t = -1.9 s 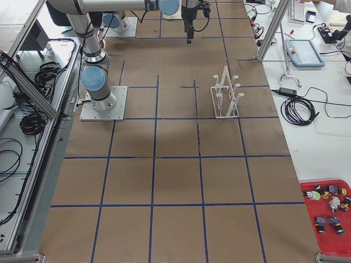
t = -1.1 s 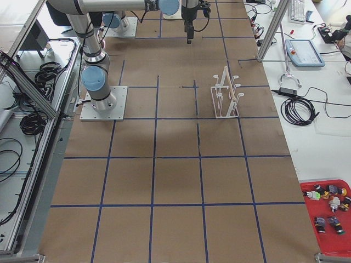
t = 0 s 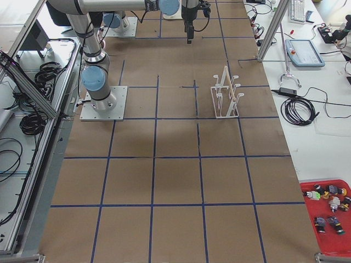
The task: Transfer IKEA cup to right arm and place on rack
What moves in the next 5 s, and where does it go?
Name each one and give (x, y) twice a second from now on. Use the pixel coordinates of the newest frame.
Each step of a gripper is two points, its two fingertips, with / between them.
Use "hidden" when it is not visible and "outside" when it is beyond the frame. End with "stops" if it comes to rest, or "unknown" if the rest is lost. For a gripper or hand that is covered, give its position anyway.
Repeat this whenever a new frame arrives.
robot's left gripper: outside outside outside outside (186, 2)/(185, 8) (185, 9)/(185, 16) (184, 9)/(184, 16) (185, 10)/(184, 16) (184, 14)/(184, 15) (184, 10)/(184, 10) outside

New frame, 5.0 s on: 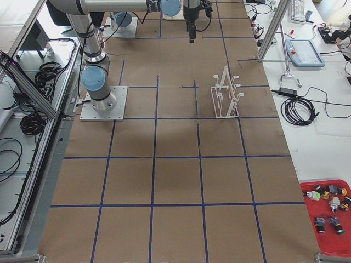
light blue cup: hidden hidden hidden (215, 2) (213, 5) (210, 10) (207, 14) (205, 14) stops
robot's left gripper: outside outside outside (210, 2)/(210, 2) (210, 6)/(209, 6) (205, 13)/(205, 13) (202, 15)/(202, 15) (200, 16)/(200, 16) stops
robot's right gripper: (189, 32)/(191, 43) (197, 25)/(200, 38) (197, 22)/(201, 36) (200, 15)/(206, 28) (201, 7)/(205, 22) outside/(207, 17) (213, 6)/(208, 22) (214, 16)/(208, 30) (209, 23)/(202, 36) (207, 23)/(200, 35) (206, 20)/(199, 32)

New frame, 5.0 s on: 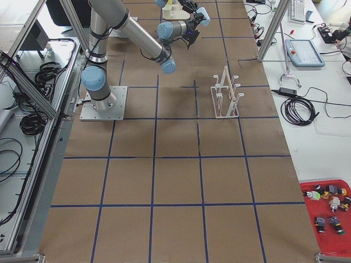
light blue cup: (203, 16) (203, 17) (203, 17) (203, 18) (203, 18) (203, 19) (203, 19) (203, 19) (207, 22) (215, 29) (223, 37)
robot's left gripper: (199, 17)/(199, 17) (199, 17)/(199, 18) (199, 18)/(199, 18) (199, 18)/(198, 18) (199, 18)/(198, 18) (198, 18)/(198, 18) (199, 18)/(198, 18) (202, 16)/(197, 17) (202, 12)/(194, 13) (201, 1)/(196, 3) outside
robot's right gripper: (206, 20)/(199, 32) (206, 18)/(199, 30) (208, 17)/(200, 29) (208, 16)/(201, 28) (208, 15)/(201, 27) (207, 17)/(201, 26) (207, 17)/(201, 25) (207, 16)/(202, 25) (209, 16)/(204, 25) (216, 21)/(215, 33) (225, 31)/(227, 42)

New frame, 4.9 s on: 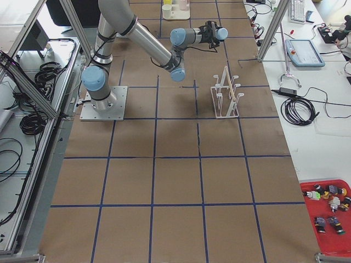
light blue cup: (220, 34) (229, 45) (237, 55) (240, 61) (240, 65) (241, 69) (239, 74) (236, 78) (234, 83) stops
robot's left gripper: outside outside outside outside outside outside outside outside outside outside/(168, 5) (167, 6)/(166, 12)
robot's right gripper: (222, 29)/(223, 40) (231, 37)/(234, 47) (239, 48)/(242, 58) (242, 58)/(245, 67) (245, 61)/(248, 70) (243, 63)/(246, 73) (242, 66)/(245, 75) (241, 66)/(244, 75) (240, 64)/(244, 76) (241, 61)/(245, 73) (242, 46)/(247, 58)

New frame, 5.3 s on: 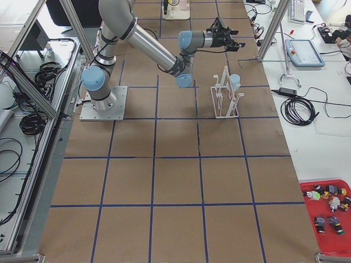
cream white cup: (167, 11) (167, 11) (167, 10) (167, 9) hidden hidden hidden hidden hidden (212, 5) (213, 8)
robot's left gripper: (166, 9)/(166, 15) (167, 10)/(167, 16) (167, 11)/(166, 15) (167, 10)/(167, 11) outside outside outside outside outside (207, 4)/(207, 4) (206, 14)/(206, 14)
robot's right gripper: (239, 34)/(245, 45) (232, 19)/(238, 33) (228, 12)/(233, 28) (226, 8)/(229, 25) (225, 6)/(224, 23) (225, 8)/(223, 25) (225, 9)/(222, 24) (224, 8)/(220, 24) (220, 10)/(216, 24) (218, 14)/(213, 28) (217, 19)/(212, 33)

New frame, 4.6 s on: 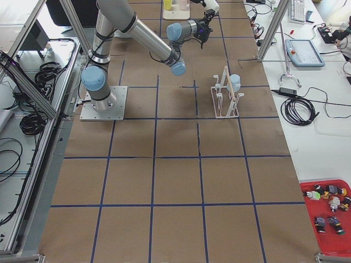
cream white cup: (212, 5) (213, 9) (214, 13) stops
robot's left gripper: (207, 6)/(206, 6) (207, 15)/(206, 15) stops

